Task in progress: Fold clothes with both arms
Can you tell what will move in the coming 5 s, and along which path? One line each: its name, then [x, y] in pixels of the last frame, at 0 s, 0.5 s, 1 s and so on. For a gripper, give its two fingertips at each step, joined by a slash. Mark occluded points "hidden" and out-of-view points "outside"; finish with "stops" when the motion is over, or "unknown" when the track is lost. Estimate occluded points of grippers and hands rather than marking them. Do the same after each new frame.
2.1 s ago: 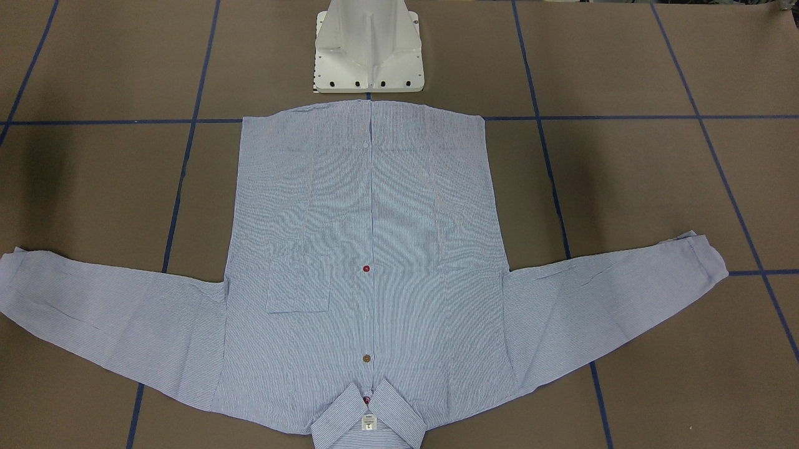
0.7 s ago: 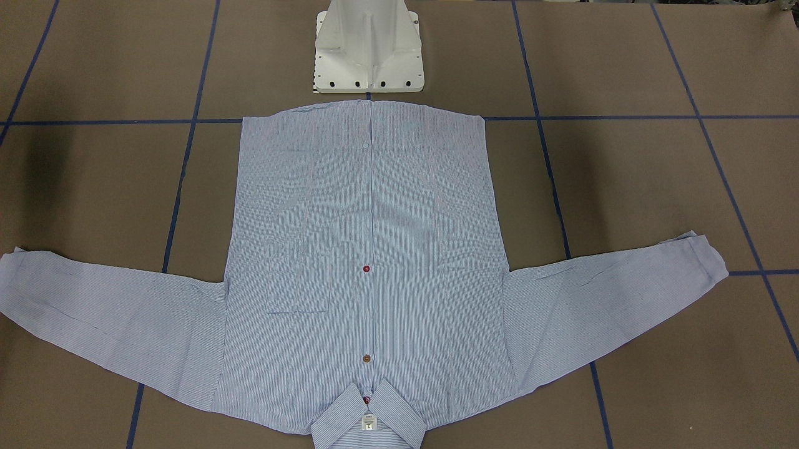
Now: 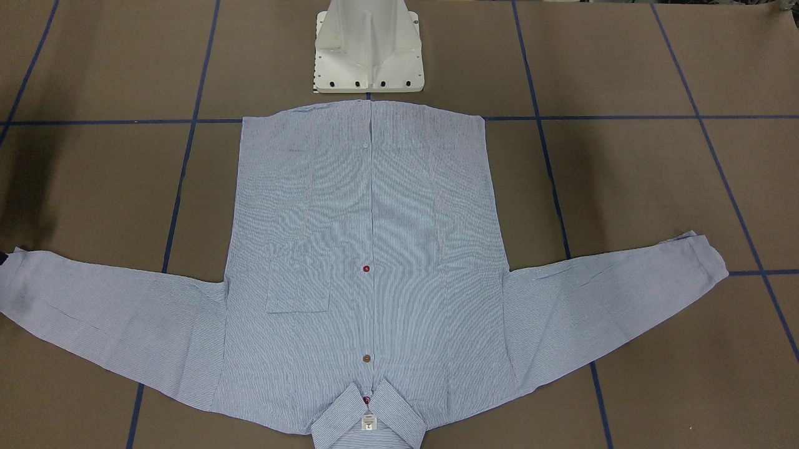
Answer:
light blue striped shirt: [365, 279] [365, 279] [365, 279] [365, 279] [365, 279] [365, 279] [390, 279] [398, 279] [404, 279] stops
robot's left gripper: outside outside outside outside outside outside outside outside outside outside outside/[776, 198]
robot's right gripper: [4, 261]/outside [20, 263]/outside [26, 265]/[1, 251] [26, 266]/[5, 253] [20, 260]/[20, 259] [43, 263]/[43, 263] [187, 284]/[187, 284] [320, 277]/[319, 277] [385, 287]/[385, 287] [410, 283]/[409, 283] [428, 278]/[411, 274]

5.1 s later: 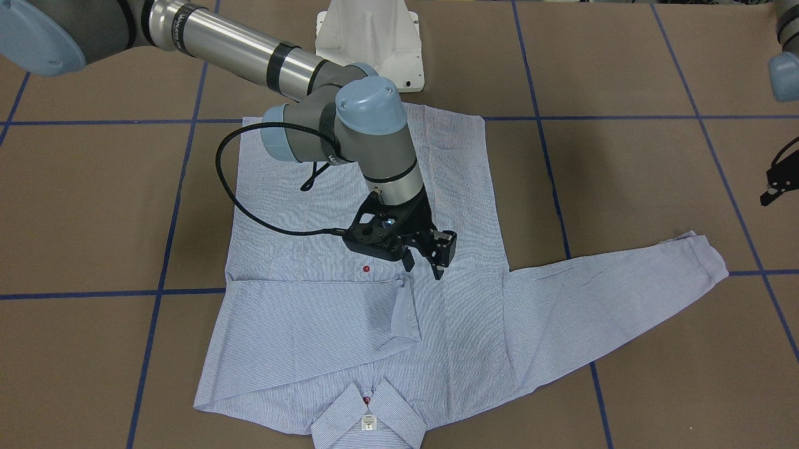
light blue striped shirt: [407, 279] [407, 279] [407, 279] [407, 279] [407, 279] [407, 279] [405, 279] [401, 279] [390, 279] [374, 277] [369, 277]
robot's left gripper: outside/[765, 203] [780, 245]/[736, 233] [752, 239]/[717, 238] [722, 234]/[698, 237] [707, 234]/[691, 237] [702, 235]/[689, 237] [694, 237]/[690, 238] [666, 230]/[666, 230] [558, 210]/[558, 210] [450, 230]/[449, 230] [374, 255]/[374, 255]
robot's right gripper: [438, 276]/[412, 270] [442, 260]/[399, 247] [387, 246]/[348, 233] [375, 243]/[337, 230] [368, 240]/[330, 227] [367, 238]/[330, 226] [368, 238]/[330, 226] [359, 237]/[321, 225] [291, 255]/[255, 240] [249, 270]/[213, 252] [211, 279]/[178, 259]

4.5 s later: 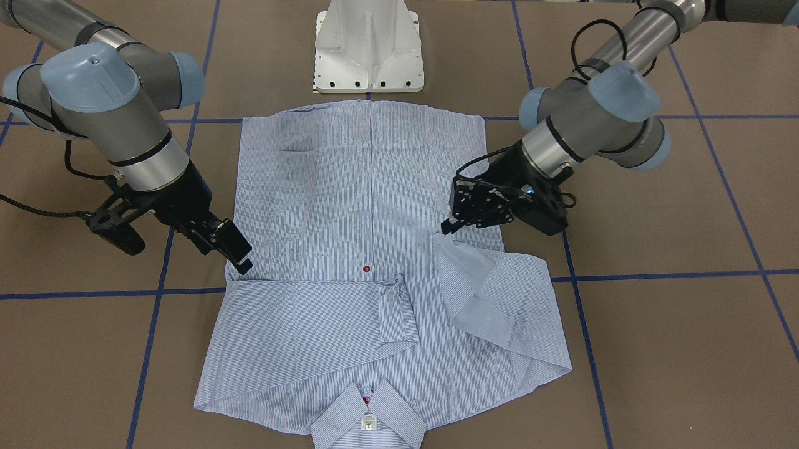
robot's left gripper: [441, 233]/[441, 233] [368, 257]/[367, 257] [324, 269]/[324, 269] [308, 261]/[299, 257] [311, 249]/[269, 226] [385, 197]/[347, 173] [483, 178]/[451, 160] [511, 175]/[479, 159] stops
robot's right gripper: [245, 271]/[210, 253] [208, 279]/[175, 259] [189, 279]/[157, 259] [179, 278]/[148, 257] [177, 267]/[146, 247] [238, 214]/[206, 199] [272, 153]/[242, 141] [259, 130]/[232, 118] [259, 130]/[236, 119] [259, 130]/[240, 121] [255, 129]/[243, 124]

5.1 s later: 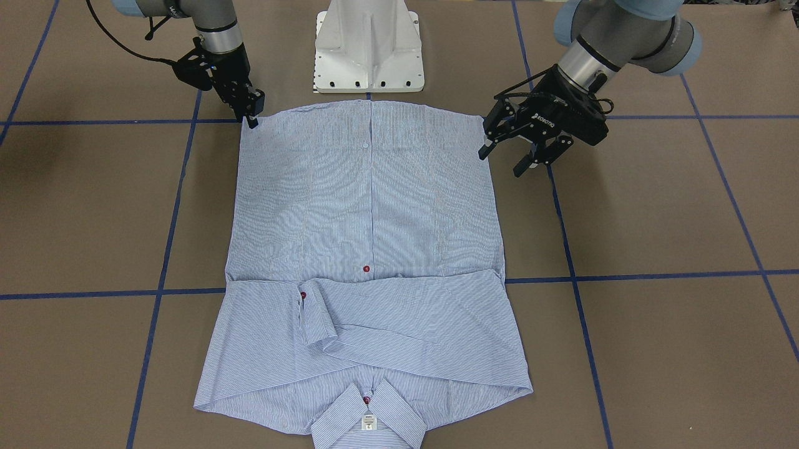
robot's left gripper: [513, 175]/[481, 159] [516, 181]/[484, 168] [508, 158]/[477, 153] [491, 129]/[462, 129] [490, 122]/[463, 126] [485, 118]/[463, 122] [485, 118]/[466, 122] [489, 120]/[472, 123] [480, 122]/[480, 122] [476, 105]/[476, 105] [471, 99]/[470, 99]
robot's right gripper: [254, 129]/[243, 124] [248, 124]/[247, 123] [251, 115]/[251, 115] [251, 115]/[250, 114] [251, 115]/[250, 115] [250, 115]/[250, 115] [249, 115]/[249, 115] [248, 116]/[248, 115] [246, 116]/[246, 116] [245, 113]/[244, 113] [239, 125]/[239, 125]

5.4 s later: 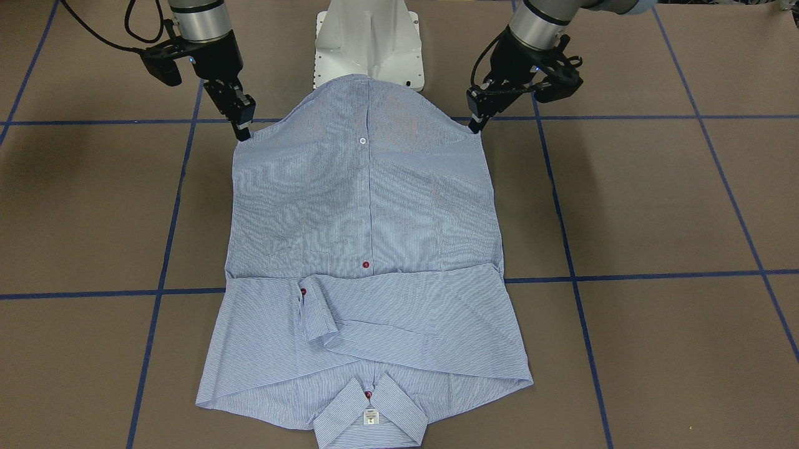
light blue striped shirt: [365, 272] [365, 292] [366, 306] [366, 317] [366, 327] stops
robot's left gripper: [474, 131]/[474, 131] [503, 161]/[503, 161] [513, 200]/[513, 200] [522, 250]/[522, 251] [528, 297]/[528, 297] [525, 331]/[525, 332] [523, 355]/[523, 355] [546, 360]/[532, 375] [557, 338]/[543, 351] [565, 315]/[552, 327] [569, 313]/[557, 325]
robot's right gripper: [245, 141]/[244, 141] [224, 175]/[224, 174] [202, 204]/[202, 204] [203, 259]/[203, 259] [201, 321]/[201, 320] [208, 349]/[207, 349] [206, 361]/[206, 361] [209, 385]/[202, 369] [216, 360]/[200, 326] [228, 265]/[211, 242] [242, 245]/[225, 225]

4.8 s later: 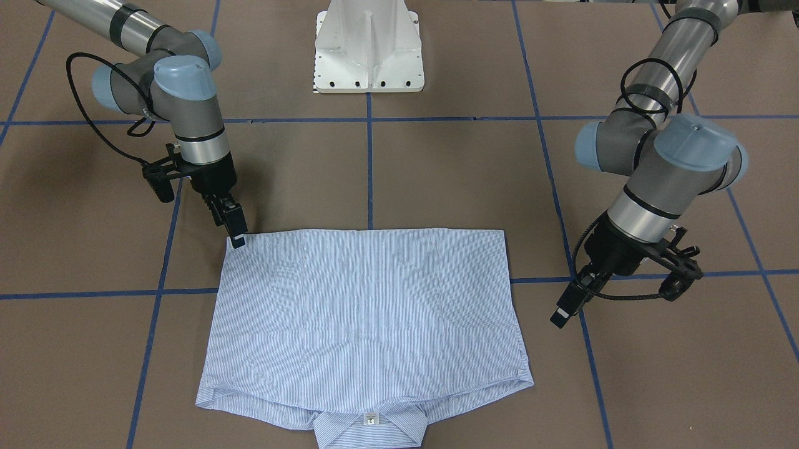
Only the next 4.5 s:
light blue striped shirt: [366, 328] [366, 328] [366, 328] [363, 326] [359, 321] [346, 285] [327, 227] [316, 191] stops
robot's left gripper: [569, 313]/[556, 325] [571, 313]/[558, 324] [573, 313]/[561, 324] [575, 314]/[563, 325] [575, 313]/[562, 324] [570, 309]/[558, 319] [554, 289]/[541, 297] [499, 228]/[483, 236] [472, 199]/[454, 207] [469, 191]/[450, 200]
robot's right gripper: [239, 247]/[222, 227] [244, 243]/[228, 225] [241, 244]/[231, 232] [234, 242]/[233, 242] [232, 235]/[232, 235] [249, 157]/[249, 156] [272, 67]/[270, 66] [288, 57]/[266, 43] [290, 121]/[263, 101] [289, 155]/[261, 135]

